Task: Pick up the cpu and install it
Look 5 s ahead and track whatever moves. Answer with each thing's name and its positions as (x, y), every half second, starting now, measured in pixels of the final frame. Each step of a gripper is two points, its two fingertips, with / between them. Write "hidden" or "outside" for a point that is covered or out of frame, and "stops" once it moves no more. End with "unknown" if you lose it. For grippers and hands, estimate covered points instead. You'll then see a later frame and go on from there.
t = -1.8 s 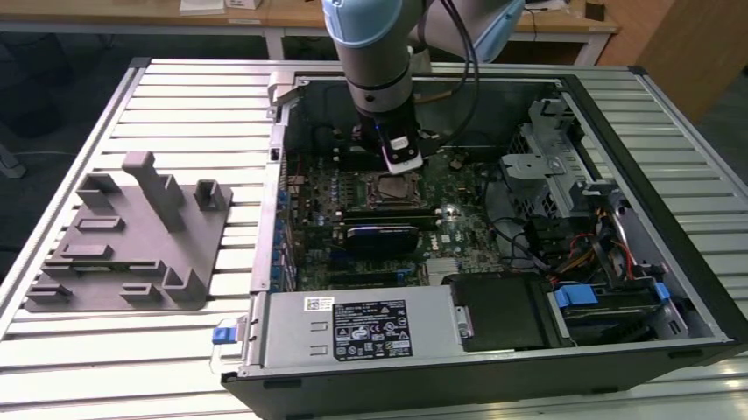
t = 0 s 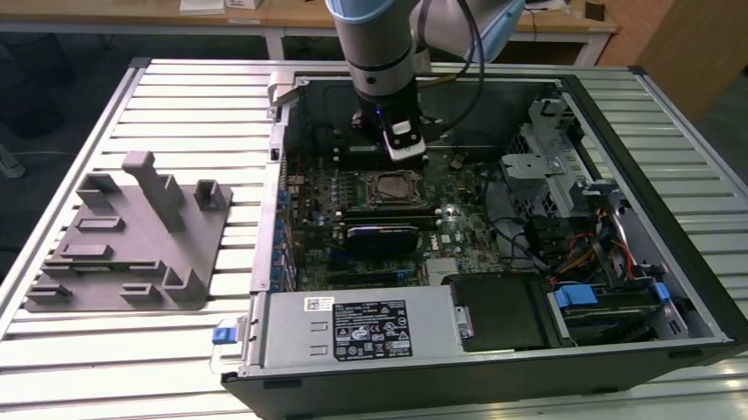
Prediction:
gripper: (400, 157)/(400, 157) (400, 158)/(400, 158) (398, 164)/(398, 164) (395, 170)/(394, 170) (391, 176)/(390, 176) stops

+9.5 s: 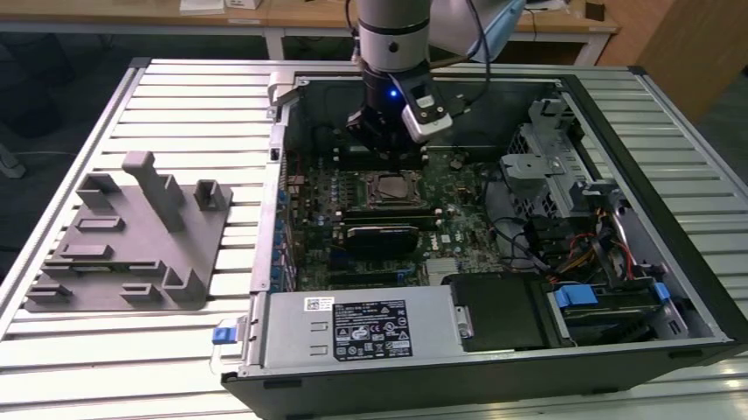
gripper: (394, 169)/(393, 169) (394, 167)/(393, 167) (395, 168)/(394, 168) (396, 171)/(396, 171) (399, 176)/(398, 176) (400, 183)/(400, 183) (400, 188)/(400, 188) (397, 193)/(397, 193) (394, 197)/(393, 197) stops

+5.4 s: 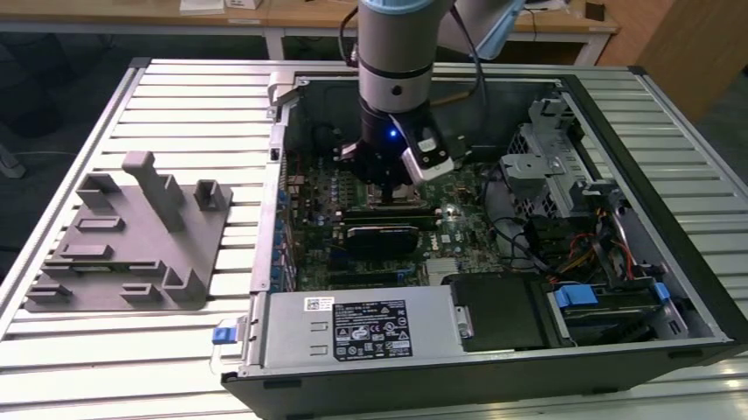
gripper: (386, 198)/(386, 198) (381, 200)/(381, 200) (378, 202)/(378, 202) (375, 203)/(375, 203) (373, 202)/(373, 202) (372, 202)/(371, 202) (372, 206)/(371, 206) stops

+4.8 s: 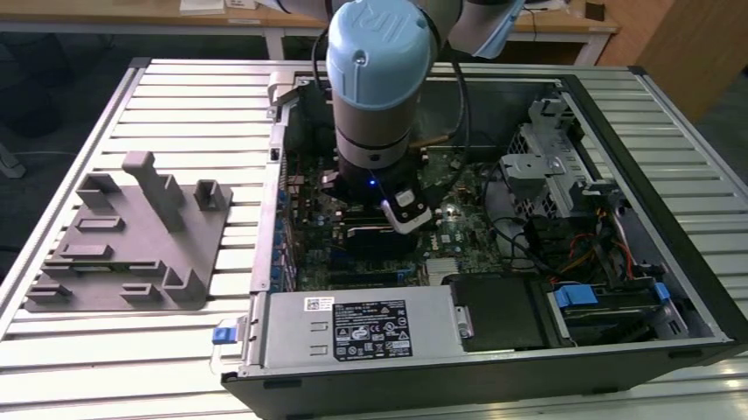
gripper: (368, 207)/(367, 207) (366, 206)/(366, 206) (366, 206)/(365, 206) (364, 206)/(364, 206) (364, 204)/(363, 204) (363, 204)/(363, 204) (363, 204)/(363, 204) (364, 202)/(363, 202) (364, 195)/(363, 195) stops

